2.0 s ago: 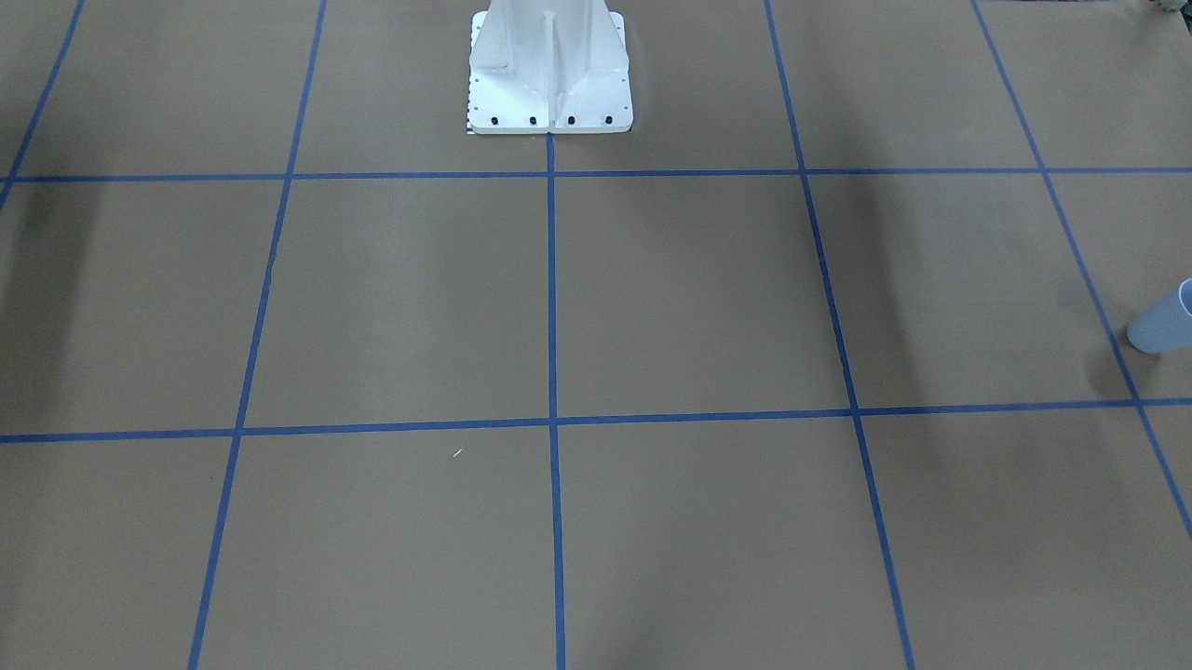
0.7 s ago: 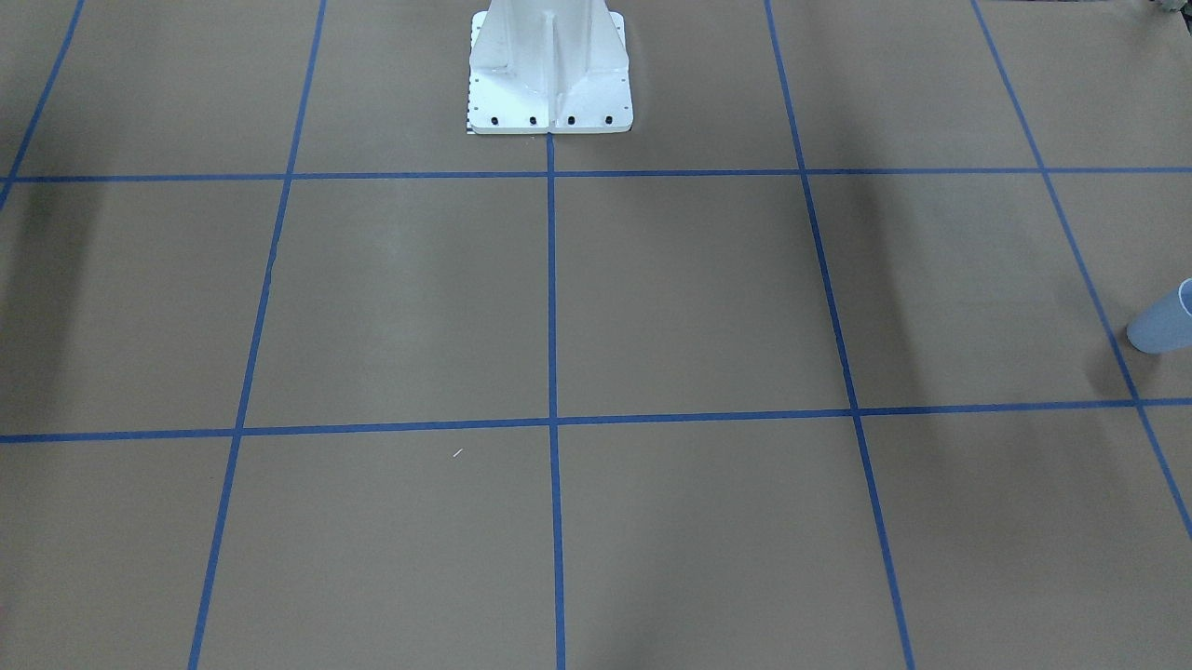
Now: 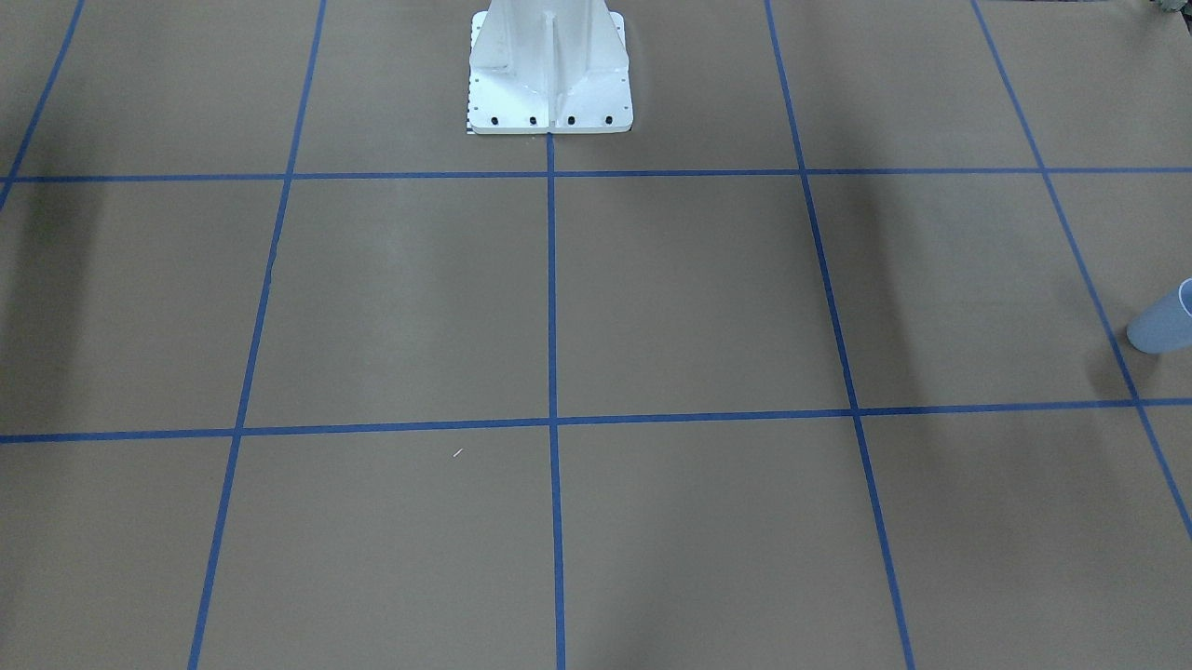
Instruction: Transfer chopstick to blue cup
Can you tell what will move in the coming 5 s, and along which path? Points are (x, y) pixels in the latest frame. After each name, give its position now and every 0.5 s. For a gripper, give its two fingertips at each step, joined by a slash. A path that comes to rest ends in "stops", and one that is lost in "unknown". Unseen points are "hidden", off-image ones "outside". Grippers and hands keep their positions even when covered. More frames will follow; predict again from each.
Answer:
robot's left gripper: outside outside outside outside outside outside outside outside outside outside/(1190, 306) outside/(1183, 306)

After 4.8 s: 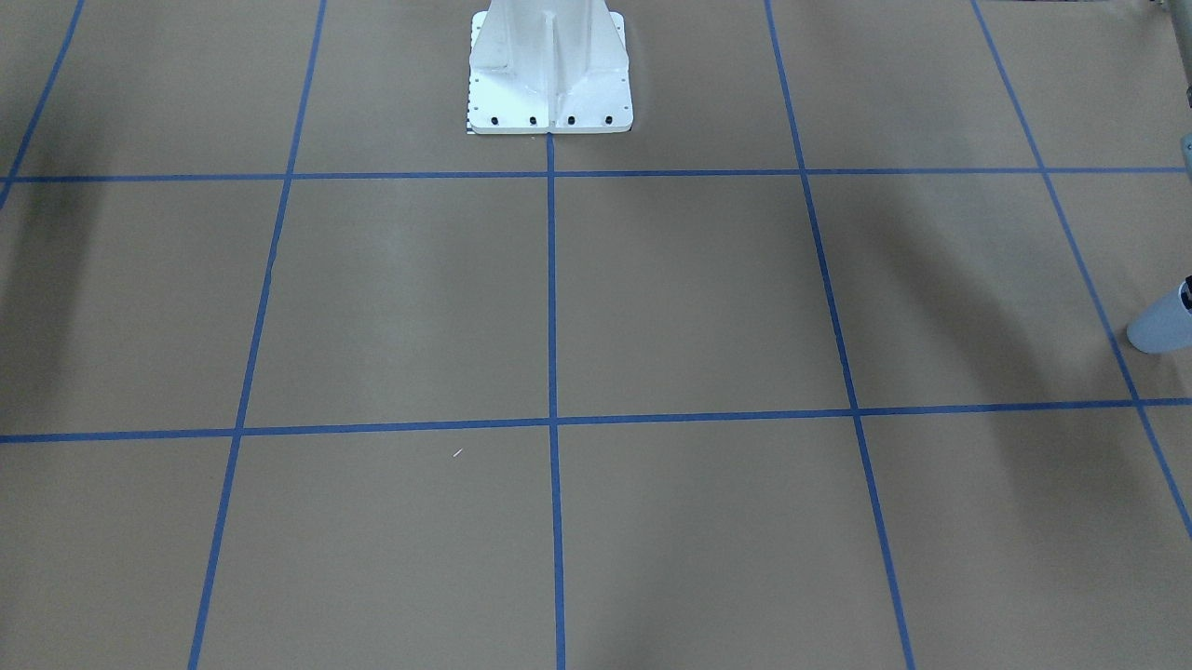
blue cup: (1166, 320) (1158, 314) (1142, 311) (1120, 311) (851, 328) (727, 337) (656, 343) (585, 348) (561, 351) stops
robot's left gripper: outside/(1181, 304) outside (1189, 304)/(1186, 303) (1163, 307)/(1160, 307) (883, 325)/(880, 326) (636, 298)/(633, 299) (586, 309)/(583, 310) (592, 334)/(588, 335) (589, 338)/(585, 338) (617, 328)/(558, 340) (686, 284)/(611, 301)

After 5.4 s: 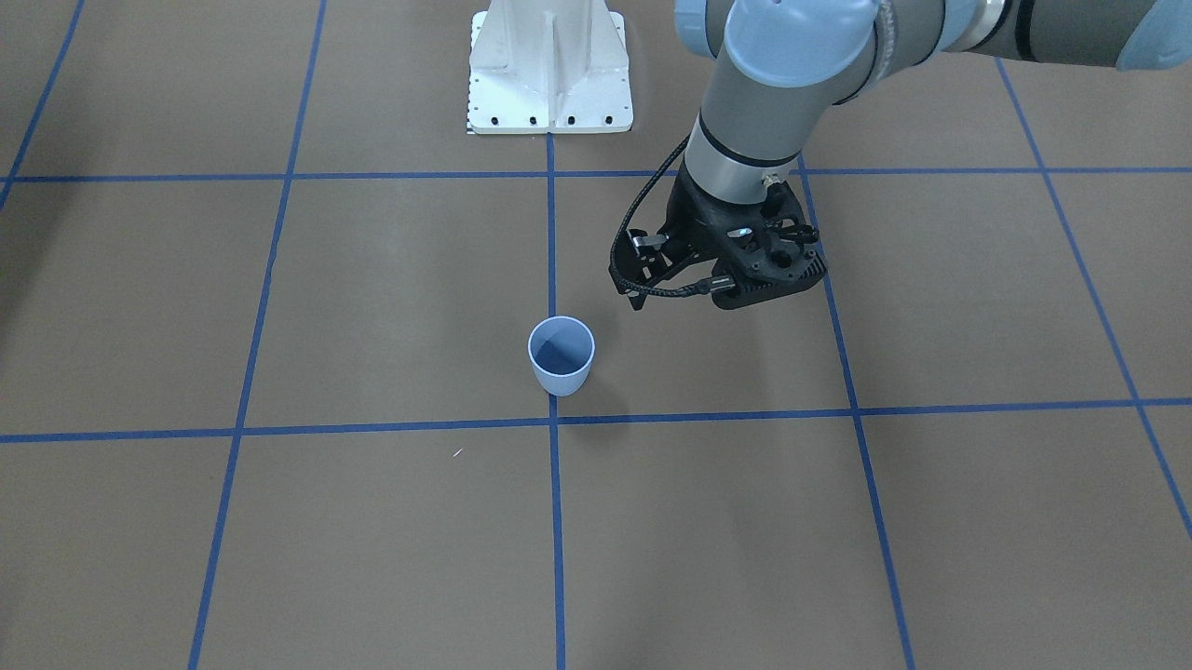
robot's left gripper: (715, 280)/(638, 298) (727, 270)/(648, 288) (730, 265)/(651, 282) (730, 264)/(651, 281) (730, 263)/(651, 280) (731, 263)/(652, 279) (731, 263)/(652, 280) (731, 260)/(651, 276) (738, 262)/(660, 279) stops

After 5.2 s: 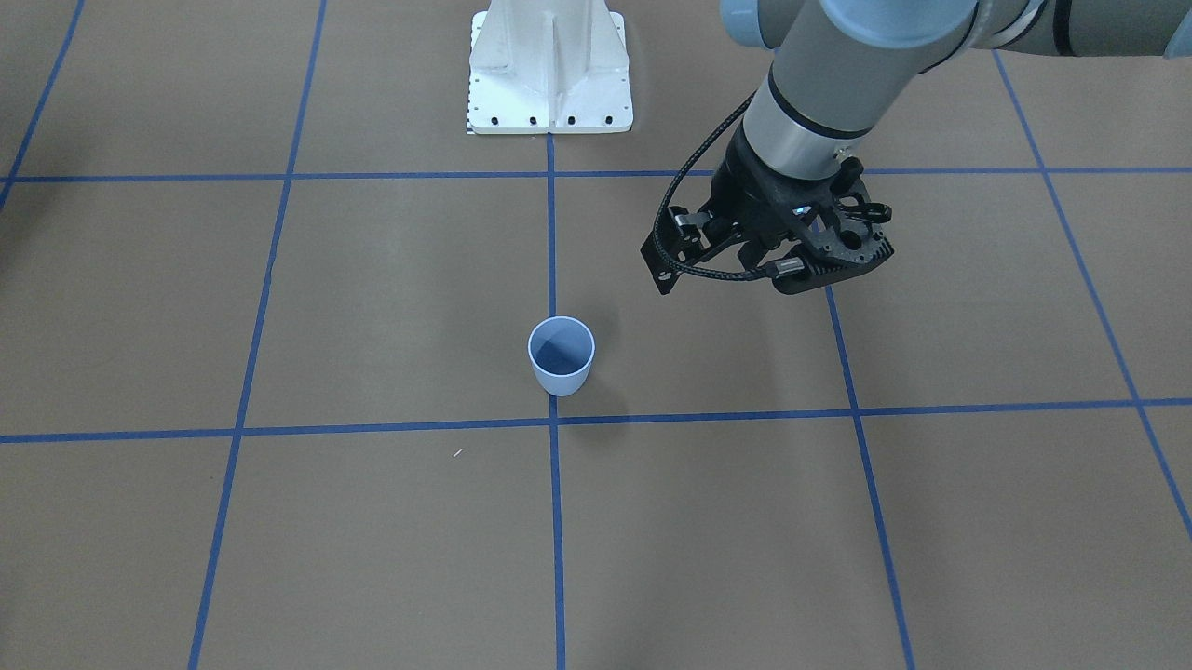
pink chopstick: hidden hidden hidden hidden hidden (9, 434) (114, 410) (281, 371) (448, 333) (524, 334) (550, 338)
robot's left gripper: (741, 263)/(664, 282) (742, 264)/(665, 283) (743, 265)/(667, 284) (746, 265)/(671, 284) (759, 262)/(683, 281) (887, 281)/(808, 294) (1060, 303)/(976, 311) (1093, 307)/(1009, 314) (1123, 313)/(1038, 319) (1156, 320)/(1071, 327) (1158, 324)/(1073, 331)
robot's right gripper: outside outside outside outside outside outside outside (243, 337)/(231, 337) (465, 324)/(454, 326) (520, 327)/(510, 328) (549, 328)/(539, 329)

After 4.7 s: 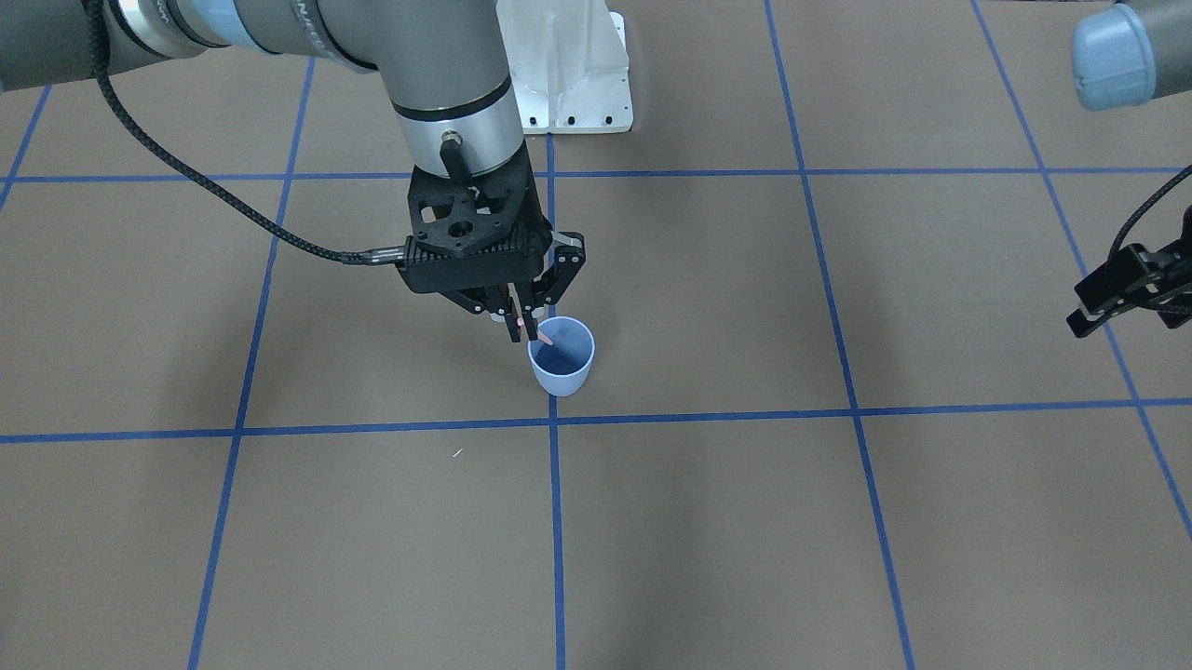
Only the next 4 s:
pink chopstick: (542, 337) (553, 339) (557, 349) (558, 360) (560, 371) stops
robot's left gripper: (1158, 322)/(1072, 329) (1158, 324)/(1074, 331) (1159, 323)/(1075, 331) (1163, 322)/(1079, 330) outside/(1126, 312) outside outside outside outside
robot's right gripper: (532, 329)/(522, 330) (554, 325)/(545, 326) (586, 323)/(529, 331) (489, 344)/(395, 350) (90, 400)/outside outside outside outside outside

